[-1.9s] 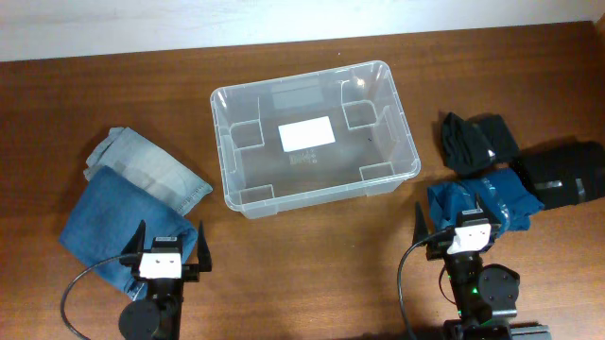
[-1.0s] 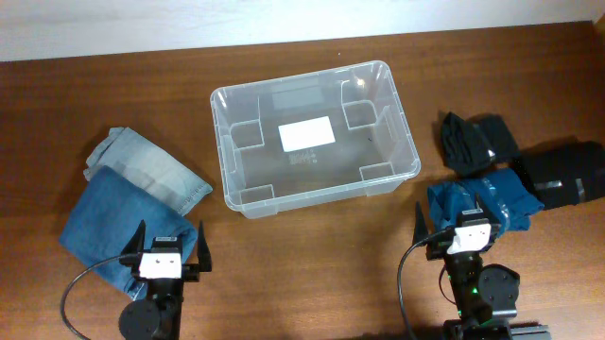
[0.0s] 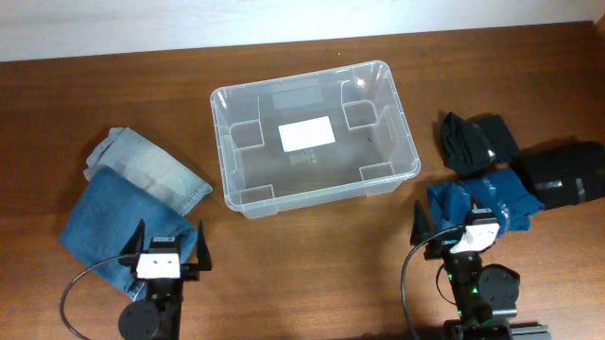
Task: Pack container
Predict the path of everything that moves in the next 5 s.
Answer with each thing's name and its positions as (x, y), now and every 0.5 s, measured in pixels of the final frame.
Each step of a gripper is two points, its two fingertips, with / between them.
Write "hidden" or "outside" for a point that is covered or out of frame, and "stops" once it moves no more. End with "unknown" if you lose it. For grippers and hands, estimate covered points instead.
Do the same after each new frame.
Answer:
taped blue clothing bundle: (482, 204) (482, 204) (482, 204) (482, 204) (482, 204) (476, 183) (470, 161) (406, 136) (311, 124) (266, 161) (270, 157)
robot's left gripper: (145, 220)/(199, 220) (119, 205)/(179, 199) (126, 184)/(183, 180) stops
robot's right gripper: (418, 203)/(464, 199) (438, 204)/(487, 211) (449, 189)/(497, 204) (495, 214)/(519, 249) (480, 209)/(495, 235) (477, 216)/(480, 226) (468, 200)/(469, 201) (442, 126)/(444, 126) (316, 126)/(318, 125) (269, 170)/(281, 160) (301, 123)/(339, 112)

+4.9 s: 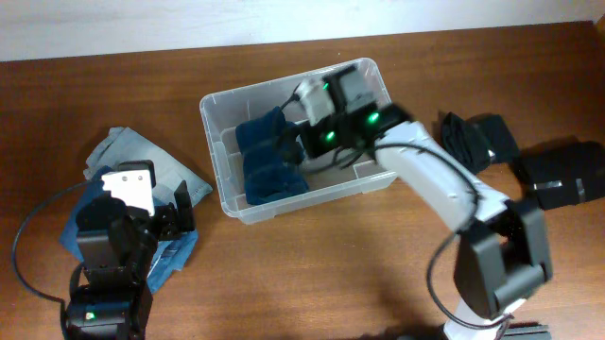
small black clothing bundle: (477, 144) (477, 144) (477, 144) (477, 144) (475, 141) (472, 112) (395, 108) (342, 145) (348, 151) (348, 152) (349, 156)
robot's right gripper: (277, 145)/(310, 131) (485, 94)/(524, 123) (469, 151)/(490, 178) (466, 145)/(481, 171) (465, 157)/(467, 160) (473, 128)/(473, 128) (394, 99)/(394, 99) (340, 148)/(342, 147) (352, 145)/(376, 132) (372, 173)/(374, 172) (376, 169)/(376, 168)

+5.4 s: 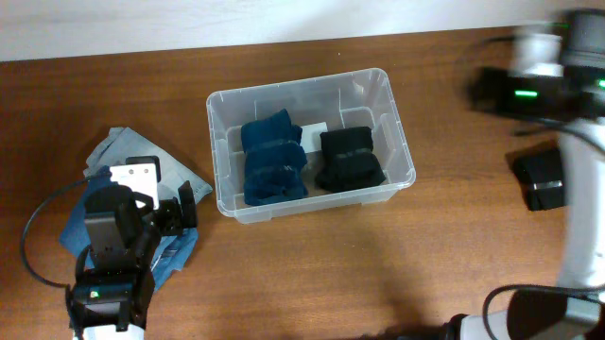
large black clothing bundle: (563, 176) (563, 176) (563, 176) (556, 173) (527, 130) (424, 101) (338, 144) (332, 155) stops
robot's left gripper: (133, 188)/(188, 184) (132, 185)/(187, 182) (132, 185)/(187, 182) (132, 185)/(187, 182) (132, 185)/(187, 182) (132, 185)/(187, 182) (132, 185)/(187, 182) (123, 200)/(177, 191) (72, 279)/(99, 233) (101, 296)/(119, 251) (104, 263)/(123, 229)
robot's right gripper: (479, 92)/(528, 106) (584, 165)/(603, 205) (557, 183)/(570, 218) (549, 185)/(551, 191) (544, 152)/(544, 152) (408, 110)/(409, 109) (334, 153)/(364, 140) (367, 108)/(411, 92) (430, 103)/(477, 104) stops

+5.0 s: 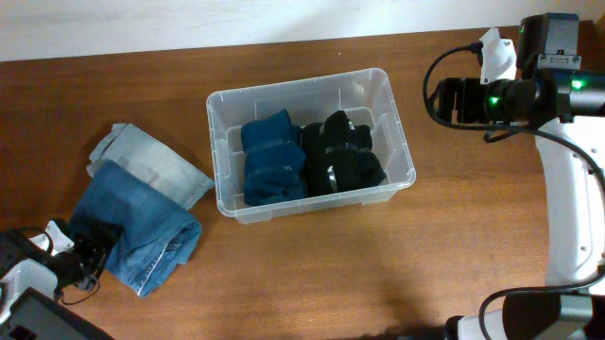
folded dark blue jeans: (133, 226) (129, 212) (124, 197) (211, 173) (299, 149) (349, 135) (345, 138) (342, 137) (340, 136) stops
robot's left gripper: (104, 263)/(123, 229) (122, 238)/(125, 230) (101, 198)/(103, 195) (177, 100)/(181, 100) (330, 110)/(335, 111) (340, 130)/(351, 130) (279, 99)/(325, 104) (333, 140)/(334, 140) (347, 179)/(353, 181) (171, 117)/(223, 112) (114, 188)/(147, 158)
robot's right gripper: (429, 103)/(475, 105) (429, 103)/(475, 105) (429, 103)/(475, 105) (439, 103)/(485, 107) (451, 104)/(497, 111) stops

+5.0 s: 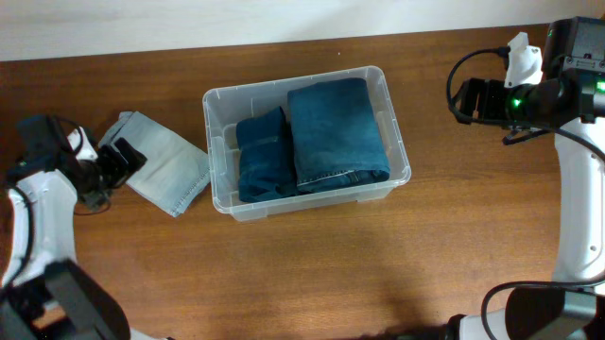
folded light blue jeans: (156, 162) (156, 162) (157, 160) (159, 157) (150, 140) (160, 120) (240, 112) (281, 131) (273, 135) (266, 138) (263, 144)
robot's left gripper: (114, 188)/(147, 158) (137, 194)/(161, 162) (136, 203)/(160, 170) (152, 182)/(158, 174) (157, 174)/(159, 171) (140, 118)/(144, 116) (249, 123)/(254, 123) (265, 135)/(270, 135) (244, 135)/(249, 135) (226, 137)/(249, 137) (218, 106)/(227, 106)

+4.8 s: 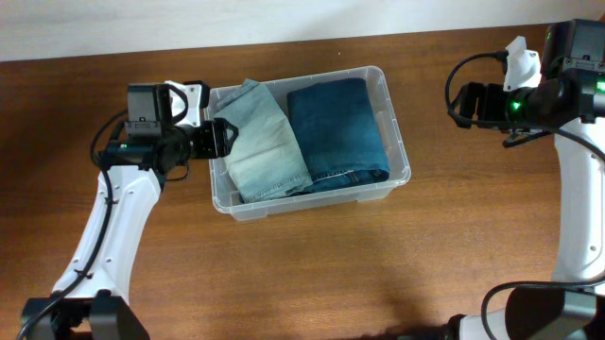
robot's left gripper: (212, 130)/(236, 129) (263, 102)/(263, 102) (308, 185)/(308, 185) (297, 169)/(301, 170) (171, 93)/(222, 93) (116, 121)/(167, 111) (107, 165)/(162, 154) (127, 232)/(180, 220) (131, 242)/(183, 230) stops
robot's right gripper: (449, 110)/(496, 118) (449, 110)/(496, 118) (449, 110)/(495, 118) (449, 110)/(495, 118) (421, 102)/(469, 98) (413, 100)/(461, 93) (430, 123)/(483, 114) (426, 207)/(477, 199) (421, 216)/(469, 208) (428, 231)/(481, 222) (422, 199)/(474, 191)

